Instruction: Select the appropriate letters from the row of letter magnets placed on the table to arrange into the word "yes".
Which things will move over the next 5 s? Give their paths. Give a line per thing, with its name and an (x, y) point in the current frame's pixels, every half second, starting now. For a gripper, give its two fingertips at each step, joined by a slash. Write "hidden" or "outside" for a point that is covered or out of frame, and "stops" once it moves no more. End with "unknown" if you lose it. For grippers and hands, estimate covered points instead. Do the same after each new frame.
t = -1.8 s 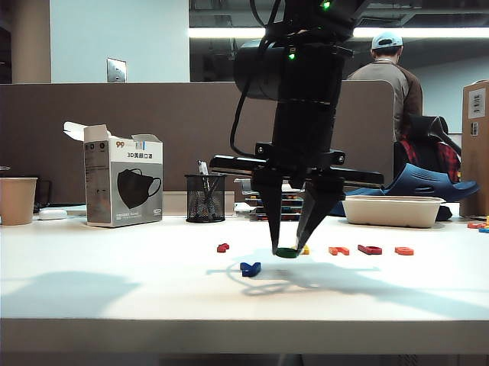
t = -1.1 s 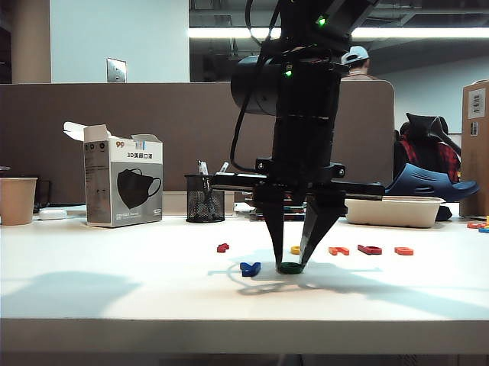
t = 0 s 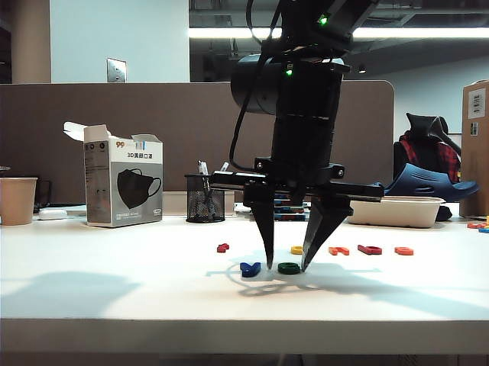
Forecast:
robot's right gripper: (270, 267)/(302, 269) (271, 266)/(310, 268) (270, 228)/(308, 232) (322, 191)/(359, 196) (370, 192)/(406, 193) (384, 212)/(420, 212) (386, 238)/(419, 237) (394, 243)/(427, 243) (392, 251)/(422, 251) (389, 252)/(420, 253) (396, 253)/(416, 253)

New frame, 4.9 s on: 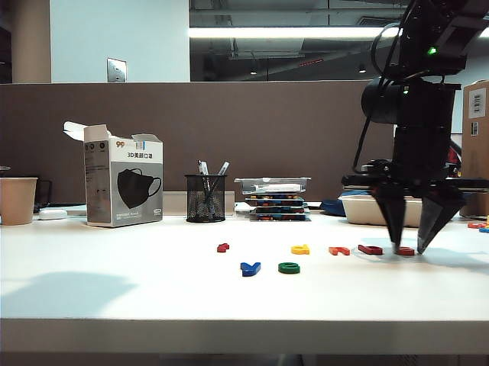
orange letter s: (404, 251) (407, 251) (407, 251) (407, 250) (409, 215) (383, 201) (359, 213) (345, 241) (332, 245) (331, 250) (330, 263)
robot's right gripper: (394, 253)/(418, 253) (396, 253)/(416, 253) (398, 253)/(414, 253) (398, 253)/(414, 253) (397, 220)/(413, 221) (380, 202)/(397, 204) (343, 206)/(361, 208) (335, 249)/(354, 251) (320, 243)/(338, 246) (318, 242)/(335, 245) (319, 257)/(337, 260)

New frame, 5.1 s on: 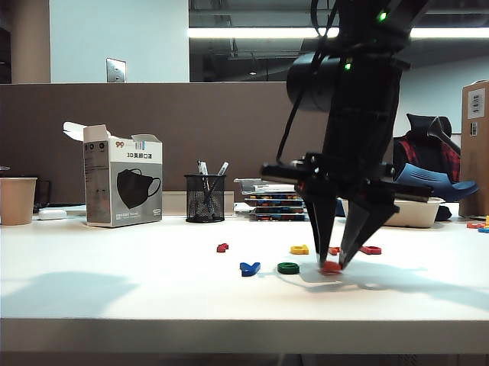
robot's right gripper: (319, 263)/(337, 266) (320, 268)/(338, 270) (315, 267)/(343, 270) (316, 268)/(343, 271) (314, 267)/(346, 271) (315, 250)/(347, 254) (331, 182)/(337, 182) (374, 104)/(375, 104) outside outside outside

